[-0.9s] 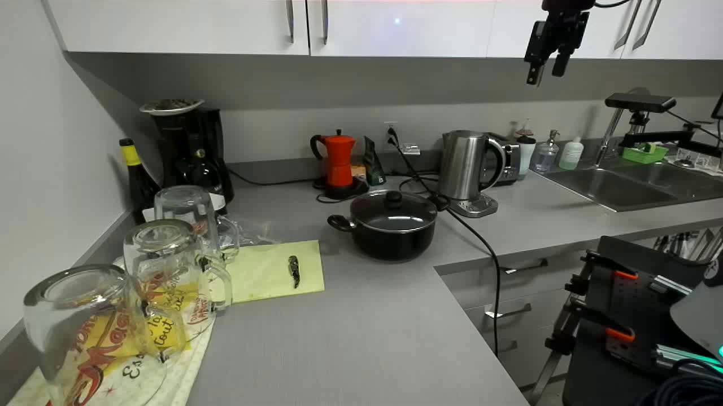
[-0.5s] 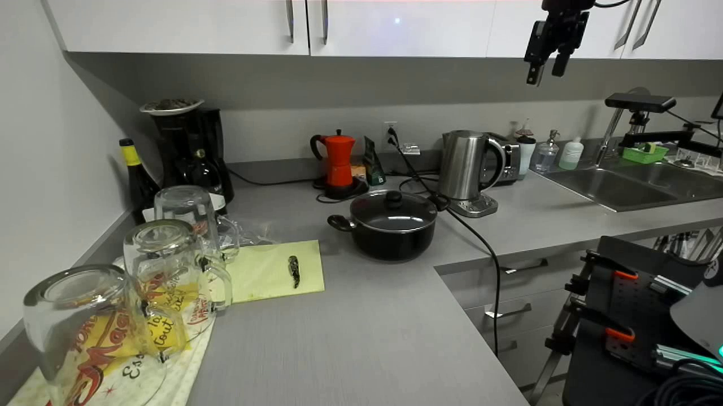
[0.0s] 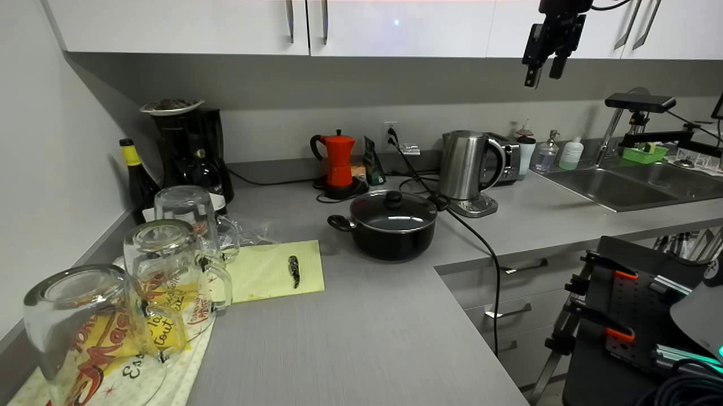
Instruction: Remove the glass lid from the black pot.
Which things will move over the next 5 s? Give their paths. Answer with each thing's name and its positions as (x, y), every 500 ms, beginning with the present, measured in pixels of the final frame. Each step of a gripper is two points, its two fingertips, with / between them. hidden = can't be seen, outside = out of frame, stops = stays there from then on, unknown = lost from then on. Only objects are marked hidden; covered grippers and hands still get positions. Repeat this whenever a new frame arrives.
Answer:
gripper: (553, 77)/(529, 88) (523, 83)/(504, 94) (486, 94)/(474, 104) (454, 112)/(445, 122) (428, 133)/(419, 145) (414, 156)/(407, 169) (406, 173)/(401, 186) (400, 182)/(398, 195) (398, 187)/(396, 200) (394, 192)/(394, 199) (393, 192)/(393, 198)

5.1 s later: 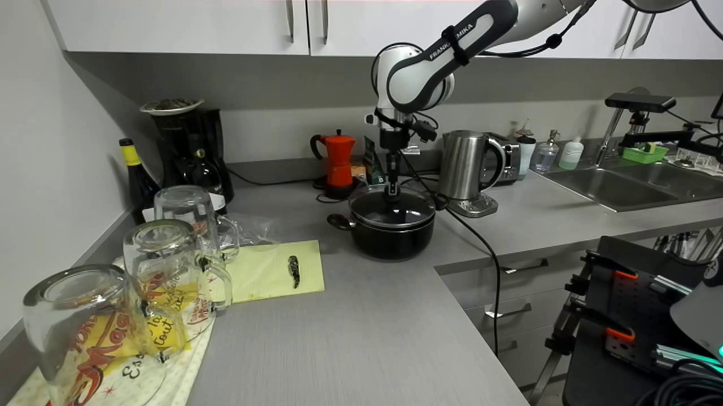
glass lid with black knob: (391, 206) (392, 186) (400, 204) (411, 232) (418, 259) (418, 282) (421, 307) (416, 318) (403, 317) stops
gripper: (393, 188)/(393, 194) (392, 164)/(392, 170) (391, 172)/(397, 180) (403, 202)/(415, 211) (408, 236)/(425, 247) (404, 257)/(423, 266) (413, 284)/(433, 292) (404, 296)/(425, 302) (392, 293)/(412, 300) (385, 289)/(417, 300) (377, 275)/(415, 289)

